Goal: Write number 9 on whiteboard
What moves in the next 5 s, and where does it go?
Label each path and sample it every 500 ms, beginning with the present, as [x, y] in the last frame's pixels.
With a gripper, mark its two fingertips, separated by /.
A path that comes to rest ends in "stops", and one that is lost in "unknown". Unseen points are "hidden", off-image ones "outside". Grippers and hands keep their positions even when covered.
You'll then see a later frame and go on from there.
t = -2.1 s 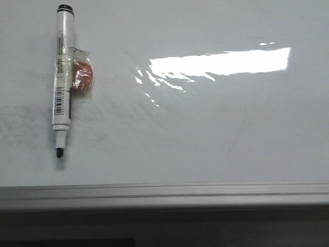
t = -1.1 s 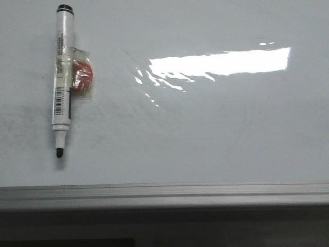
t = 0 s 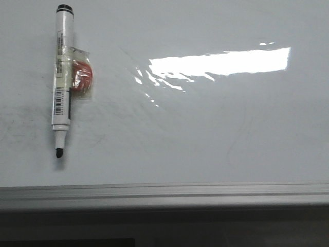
whiteboard marker with taped red magnet: [66, 80] [66, 80] [66, 80] [66, 80] [66, 80] [66, 80] [66, 80] [66, 80] [69, 80] [86, 81] [85, 98]
left gripper: outside outside outside outside outside outside outside [33, 94]/[27, 92] [69, 112]/[61, 108] [90, 108]/[78, 105] [85, 127]/[71, 118]

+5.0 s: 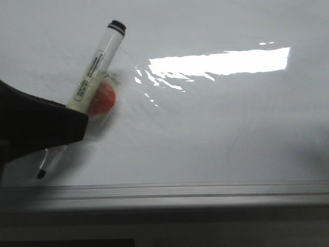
whiteboard marker with taped red magnet: [85, 98] [90, 97] [92, 98] [99, 89] hidden [147, 2] [159, 5] [172, 58] [97, 71] [71, 67] [17, 65]
left gripper: [85, 127]/[71, 118] [78, 136]/[65, 113] [77, 141]/[63, 114] [72, 123]/[57, 91] outside outside outside [22, 41]/[14, 32] [84, 112]/[64, 81] [73, 106]/[53, 83] [27, 88]/[13, 80]
right gripper: outside [104, 42]/[158, 42] [103, 66]/[138, 64] [101, 65]/[129, 64] outside outside outside [180, 20]/[203, 28] [99, 29]/[130, 40] [85, 19]/[119, 30] [108, 3]/[131, 7]

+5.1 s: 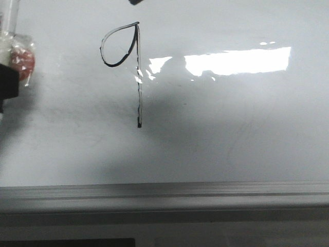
whiteboard marker with taped red magnet: [6, 64] [15, 98] [20, 102] stops
left gripper: [18, 84]/[5, 80] [29, 114]/[15, 110] [35, 118]/[21, 114] outside outside outside outside outside outside outside outside

